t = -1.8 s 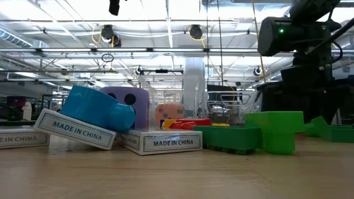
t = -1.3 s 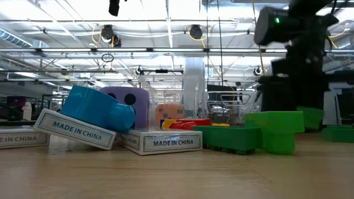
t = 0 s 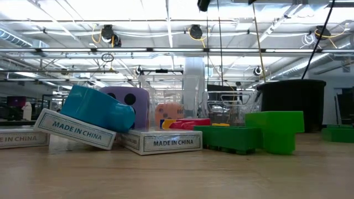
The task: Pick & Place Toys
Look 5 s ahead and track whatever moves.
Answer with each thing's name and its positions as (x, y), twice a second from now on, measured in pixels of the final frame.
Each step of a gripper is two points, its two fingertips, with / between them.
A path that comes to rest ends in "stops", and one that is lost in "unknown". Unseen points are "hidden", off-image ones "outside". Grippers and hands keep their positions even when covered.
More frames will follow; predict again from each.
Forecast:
robot's left gripper: outside outside outside outside outside outside outside outside outside outside (166, 17)/(166, 6)

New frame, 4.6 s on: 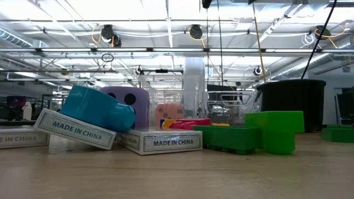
small green toy block: hidden (180, 11) (182, 13) (184, 15) (185, 16) (187, 18) (195, 30) (204, 49) (210, 67) (216, 85) (217, 98)
robot's left gripper: outside (171, 18)/(171, 8) (176, 26)/(177, 16) (178, 23)/(180, 13) (178, 24)/(180, 14) (177, 27)/(181, 11) outside outside outside outside outside
robot's right gripper: outside outside/(194, 2) (187, 0)/(186, 16) (183, 4)/(182, 20) (182, 9)/(181, 19) (182, 9)/(182, 18) (192, 26)/(194, 32) (203, 46)/(207, 51) (214, 71)/(220, 74) (212, 88)/(218, 90) (215, 98)/(220, 99)

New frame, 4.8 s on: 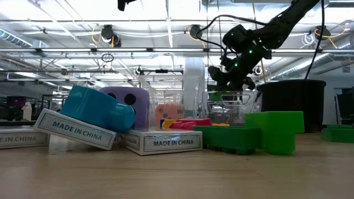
small green toy block: (219, 96) (213, 100) (207, 104) (204, 106) (211, 113) (218, 119) (217, 120) (215, 121) stops
low clear plastic bin: (232, 109) (227, 109) (223, 109) (219, 109) (220, 109) stops
tall clear plastic bin: (169, 102) (162, 102) (156, 102) (152, 102) stops
orange die: (169, 116) (164, 116) (159, 116) stops
robot's right gripper: (215, 94)/(221, 95) (210, 104)/(216, 105) (196, 106)/(201, 107) (194, 108)/(199, 109) (201, 112)/(206, 113) (208, 117)/(214, 118) (207, 117)/(215, 118) (206, 97)/(214, 99) (225, 77)/(228, 79) (255, 72)/(255, 72) (287, 81)/(287, 81)

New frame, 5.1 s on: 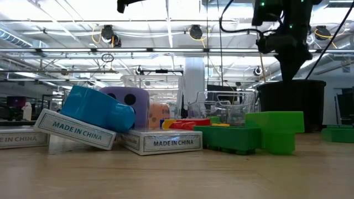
robot's left gripper: outside outside outside (135, 6)/outside (108, 8)/outside (103, 4)/outside (80, 20)/outside (42, 34)/(33, 8) (34, 49)/(60, 25) outside/(30, 12) (13, 106)/(62, 70)
robot's right gripper: (288, 84)/(288, 84) (289, 97)/(289, 97) (259, 58)/(259, 58) (230, 17)/(230, 17) outside outside outside (221, 22)/(221, 23) (262, 12)/(256, 46) outside outside

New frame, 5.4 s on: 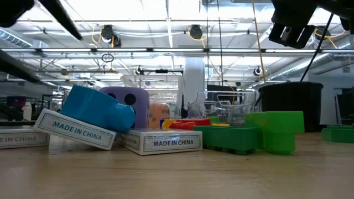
white card box: (75, 129) (75, 129) (75, 129) (74, 130) (74, 127) (92, 77) (115, 6) hidden (105, 5) (133, 7) (157, 2)
blue toy block: (97, 109) (97, 109) (99, 109) (102, 110) (117, 112) (138, 114) stops
white card box: (21, 137) (21, 137) (21, 137) (24, 137) (27, 136) stops
robot's left gripper: (34, 78)/(76, 37) (35, 108)/(72, 75) (19, 135)/(59, 100) (48, 144)/(82, 109) (67, 139)/(83, 123) (72, 98)/(84, 84) outside outside (105, 16)/(107, 11) (134, 3)/outside (170, 1)/outside
robot's right gripper: outside outside outside outside outside outside outside outside outside/(209, 9) outside/(187, 8) outside/(186, 6)

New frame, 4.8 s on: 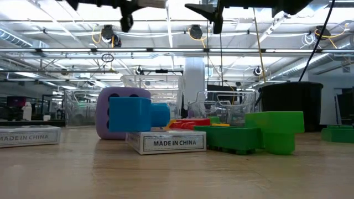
white card box: (150, 2) (166, 2) (172, 4) (171, 8) (175, 4) (179, 8) (178, 11) (178, 13) (178, 18) (180, 26) (181, 29)
robot's left gripper: (157, 1)/outside (176, 4)/outside (172, 3)/outside (166, 13)/(165, 4) (173, 7)/outside (174, 10)/(173, 1) (175, 13)/(174, 3) (177, 12)/(176, 4) (187, 11)/outside (179, 13)/(181, 1) (176, 15)/(181, 9)
robot's right gripper: outside/(185, 4) outside/(187, 13) outside/(186, 8) outside/(186, 11) outside/(186, 15) (187, 4)/(187, 14) (187, 6)/(187, 12) (187, 4)/(187, 10) (187, 10)/(187, 15) (189, 24)/(189, 29) (189, 24)/(190, 29)

